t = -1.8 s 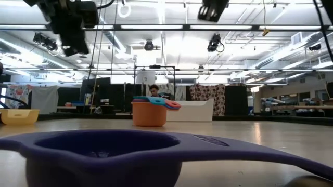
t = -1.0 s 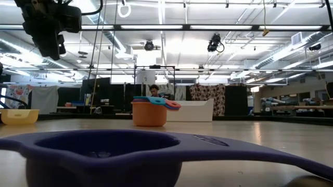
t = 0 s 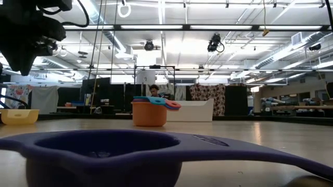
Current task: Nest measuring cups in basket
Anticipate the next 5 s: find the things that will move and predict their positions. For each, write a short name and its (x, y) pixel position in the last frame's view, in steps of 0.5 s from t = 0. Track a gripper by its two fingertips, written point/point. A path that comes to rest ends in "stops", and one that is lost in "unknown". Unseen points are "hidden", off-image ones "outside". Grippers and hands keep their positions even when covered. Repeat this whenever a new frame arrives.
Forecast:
yellow measuring cup: (19, 116) (19, 116) (19, 116) (19, 116) (17, 116) (17, 116) (54, 97) (122, 52) (148, 67) (143, 90) (146, 96)
robot's left gripper: (24, 75)/(17, 72) (17, 75)/(11, 71) (34, 94)/(38, 92) (39, 99)/(47, 98) (28, 111)/(37, 113) (27, 124)/(29, 125) (67, 106)/(68, 106) (141, 48)/(142, 47) (161, 77)/(162, 76) (157, 98)/(158, 98) (154, 101)/(160, 99)

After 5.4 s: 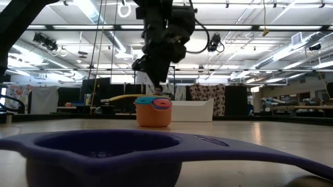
yellow measuring cup: (148, 101) (148, 101) (148, 101) (150, 101) (152, 101) (158, 101) (160, 101) (162, 101) (164, 101) stops
stack of nested orange, blue, pink and teal measuring cups: (153, 111) (153, 111) (153, 111) (154, 111) (154, 112) (159, 112) (161, 112) (161, 112) (165, 112) stops
robot's left gripper: (157, 87)/(162, 83) (121, 71)/(124, 69) (108, 103)/(109, 102) (113, 107)/(114, 105) (133, 109)/(134, 106) (141, 109)/(141, 106) (147, 107)/(148, 103) (143, 107)/(143, 102) (153, 105)/(149, 100) (136, 101)/(132, 96) (129, 64)/(126, 57)
robot's right gripper: outside outside (224, 41)/(224, 42) (203, 78)/(203, 79) (193, 89)/(193, 90) (194, 92)/(195, 92) (196, 100)/(196, 100) (184, 113)/(184, 113) (182, 105)/(182, 106) (186, 96)/(186, 97) (252, 42)/(251, 43)

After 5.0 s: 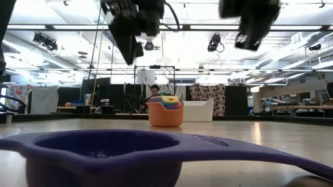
green measuring cup: hidden hidden hidden hidden hidden hidden hidden hidden (256, 33) (231, 50) (190, 79)
robot's left gripper: (129, 64)/(126, 57) (118, 32)/(115, 24) (113, 27)/(109, 18) (112, 26)/(109, 17) (114, 26)/(112, 16) (114, 26)/(112, 16) (114, 26)/(112, 16) (111, 27)/(108, 17) (100, 26)/(97, 17) (94, 14)/(92, 4) (91, 11)/(88, 1)
robot's right gripper: (252, 42)/(251, 43) outside outside outside outside outside outside outside (284, 53)/(285, 54) (200, 62)/(200, 62) (173, 91)/(173, 91)

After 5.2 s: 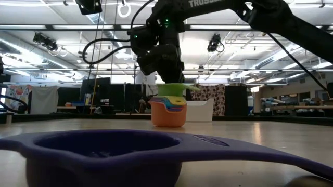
yellow measuring cup: (171, 101) (173, 101) (175, 101) stops
green measuring cup: (173, 90) (174, 90) (176, 90) (180, 93) (181, 92) (181, 94) (183, 98) stops
stack of nested orange, blue, pink and teal measuring cups: (169, 112) (171, 112) (175, 112) stops
robot's left gripper: (91, 11)/(88, 1) (91, 11)/(88, 2) (91, 11)/(88, 2) (91, 11)/(88, 2) (91, 11)/(88, 2) (91, 11)/(88, 2) (91, 11)/(88, 2) (91, 11)/(88, 2) (89, 10)/(86, 0) (96, 27)/(96, 21) (128, 55)/(127, 51)
robot's right gripper: (173, 99)/(173, 99) (172, 99)/(173, 102) (179, 96)/(180, 101) (180, 100)/(181, 101) (180, 99)/(180, 99) (179, 97)/(180, 99) (176, 82)/(179, 87) (177, 76)/(179, 81) (178, 81)/(178, 82) (196, 53)/(196, 54) (244, 91)/(244, 91)

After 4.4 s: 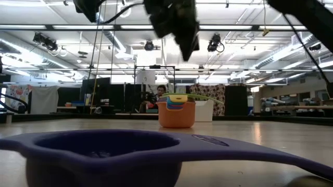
yellow measuring cup: (177, 100) (177, 100) (177, 100) (178, 100) (178, 100) (180, 100) (172, 100) (177, 100) (184, 100) (188, 101) (188, 101)
green measuring cup: (183, 99) (183, 99) (183, 99) (183, 99) (183, 99) (183, 99) (176, 99) (180, 96) (186, 98) (190, 99) (190, 99)
stack of nested orange, blue, pink and teal measuring cups: (176, 113) (176, 113) (176, 113) (176, 113) (176, 113) (177, 113) (169, 113) (174, 113) (181, 112) (185, 112) (185, 112)
robot's left gripper: (93, 23)/(93, 16) (122, 48)/(120, 44) (144, 85)/(142, 83) (158, 101)/(156, 98) (164, 105)/(162, 101) (171, 104)/(168, 100) (154, 119)/(149, 116) (168, 123)/(165, 121) (178, 122)/(175, 121) (175, 121)/(173, 120) (178, 120)/(176, 119)
robot's right gripper: (186, 60)/(186, 61) (241, 85)/(241, 85) (222, 102)/(222, 102) (226, 113)/(226, 114) (218, 109)/(218, 109) (222, 107)/(222, 107) (217, 108)/(217, 108) (216, 103)/(215, 103) (235, 107)/(235, 107) (220, 104)/(220, 104) (217, 102)/(216, 102)

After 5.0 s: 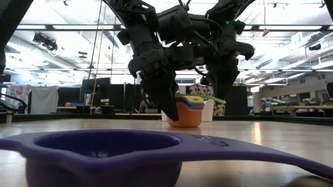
robot's left gripper: (178, 120)/(176, 119) (191, 115)/(189, 114) (180, 121)/(178, 120) (184, 118)/(183, 117) (169, 126)/(167, 125) (161, 129)/(159, 128) (134, 130)/(131, 128) (104, 109)/(97, 103) (63, 56)/(48, 44) (51, 40)/(36, 26) (56, 41)/(44, 28)
robot's right gripper: (217, 102)/(216, 102) (223, 96)/(223, 96) (214, 103)/(213, 103) (216, 93)/(216, 93) (207, 100)/(207, 100) (203, 94)/(203, 95) (231, 100)/(231, 100) (239, 72)/(239, 74) outside/(190, 15) outside outside/(223, 21)

